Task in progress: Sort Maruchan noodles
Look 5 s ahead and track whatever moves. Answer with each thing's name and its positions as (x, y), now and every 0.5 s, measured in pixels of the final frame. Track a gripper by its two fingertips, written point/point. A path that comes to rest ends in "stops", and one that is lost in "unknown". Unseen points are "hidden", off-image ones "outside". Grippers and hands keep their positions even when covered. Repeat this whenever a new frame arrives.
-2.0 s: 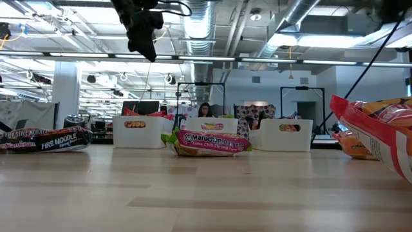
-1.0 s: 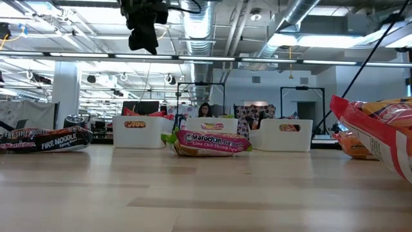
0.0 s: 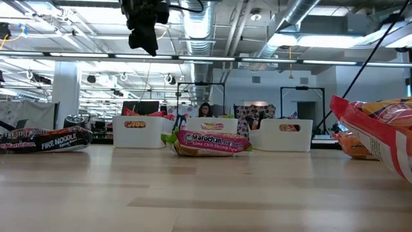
pink and green lime chili shrimp ramen packet: hidden hidden (411, 48) (327, 70) (262, 66) (240, 63) (235, 60) (237, 62) (242, 65) (242, 66) (237, 64)
red and orange spicy chicken noodle packet: (391, 134) (387, 132) (382, 130) stops
robot's left gripper: (155, 55)/(157, 49) (155, 55)/(157, 50) (155, 55)/(156, 50) (154, 57)/(155, 52) (152, 61)/(154, 56) (178, 46)/(183, 37) (193, 34)/(198, 23) (211, 52)/(217, 42) (219, 57)/(224, 46) stops
robot's right gripper: outside outside outside (329, 66)/(329, 66) (262, 65)/(262, 65) (243, 61)/(243, 61) (239, 60)/(239, 60) (241, 62)/(241, 62) (246, 65)/(246, 65) (247, 66)/(247, 66) (241, 62)/(241, 62)

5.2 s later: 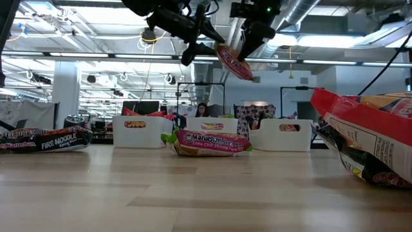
pink and green lime chili shrimp ramen packet: (234, 63) (229, 68) (213, 78) (205, 89) (207, 98) (208, 106) (209, 113) (210, 119) stops
robot's left gripper: (221, 52)/(225, 41) (222, 47)/(223, 47) (205, 66)/(205, 66) (199, 74)/(199, 74) (201, 81)/(201, 81) (201, 88)/(201, 88) (203, 102)/(203, 102) (199, 109)/(201, 106) (196, 113)/(201, 106) (196, 93)/(200, 85) (189, 65)/(191, 55)
robot's right gripper: (239, 61)/(239, 60) (239, 60)/(238, 60) (243, 53)/(244, 51) (241, 48)/(243, 47) (247, 53)/(248, 52) (249, 56)/(251, 54) (250, 56)/(252, 54) (250, 56)/(252, 54) (250, 56)/(252, 55) (251, 55)/(253, 54) (260, 53)/(262, 54)

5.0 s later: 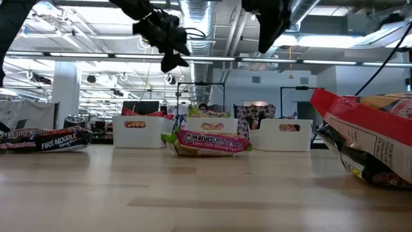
black Maruchan noodle packet: (370, 157) (370, 157) (370, 157) (370, 157) (371, 157) (369, 154) (337, 134) (305, 113) (279, 98) (279, 103) (279, 109)
red and orange spicy chicken noodle packet: (382, 130) (382, 130) (382, 130) (382, 130) (384, 129) (391, 126) (388, 130) (385, 134) (383, 137) stops
robot's left gripper: (189, 65)/(191, 55) (178, 58)/(178, 47) (176, 35)/(175, 20) (167, 10)/outside (166, 11)/outside (162, 20)/(161, 6) (159, 26)/(157, 13) (158, 33)/(157, 23) (158, 36)/(156, 27) (159, 36)/(160, 27) (159, 36)/(160, 27)
robot's right gripper: (260, 53)/(262, 54) (274, 39)/(275, 45) (341, 53)/(330, 72) (404, 99)/(376, 116) (392, 132)/(366, 146) (401, 149)/(395, 153) (332, 119)/(332, 119) (272, 88)/(272, 88) (276, 89)/(276, 89) (278, 93)/(278, 93) (274, 98)/(274, 98)

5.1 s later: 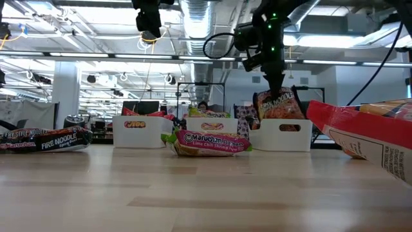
black Maruchan noodle packet: (279, 110) (281, 114) (280, 116) (281, 119) (282, 122) (282, 123) (280, 126) stops
robot's left gripper: (159, 36)/(160, 27) (159, 36)/(160, 27) (159, 36)/(160, 27) (159, 36)/(160, 27) (159, 37)/(160, 27) (158, 39)/(159, 30) (158, 39)/(159, 30) (158, 40)/(159, 32) (157, 40)/(159, 33) (137, 39)/(141, 30) (157, 38)/(161, 27)
robot's right gripper: (275, 99)/(275, 99) (278, 107)/(278, 107) (283, 102)/(282, 101) (281, 90)/(284, 93) (291, 97)/(293, 102) (296, 108)/(299, 111) (288, 116)/(292, 117) (283, 122)/(287, 122) (285, 109)/(288, 110) (279, 99)/(280, 100) (284, 77)/(286, 79)

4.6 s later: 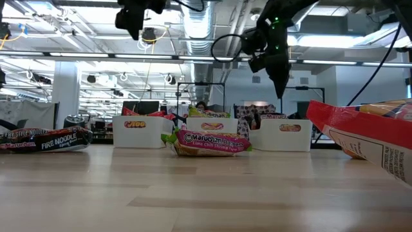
robot's left gripper: (137, 39)/(140, 30) (165, 35)/(168, 23) (178, 22)/(178, 5) outside outside outside outside stops
robot's right gripper: (280, 97)/(281, 98) (286, 71)/(288, 72) (291, 36)/(296, 40) (304, 13)/(308, 21) outside outside outside outside outside outside outside

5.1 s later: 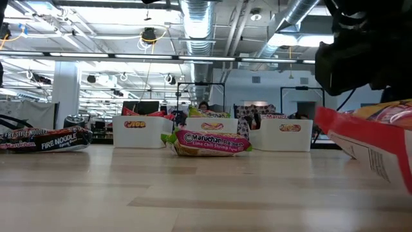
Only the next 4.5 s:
red and orange spicy chicken noodle packet: (388, 142) (385, 143) (361, 134) (312, 126) (287, 122) (285, 121) (285, 122) stops
robot's left gripper: outside outside outside (140, 2)/outside (142, 23)/(133, 3) (170, 39)/(169, 17) (196, 45)/(198, 22) (218, 76)/(223, 56) (242, 81)/(250, 57) (235, 93)/(244, 70)
robot's right gripper: outside outside (369, 100)/(369, 100) (288, 78)/(288, 78) (279, 88)/(279, 88) (284, 79)/(284, 79) (292, 84)/(292, 85) stops

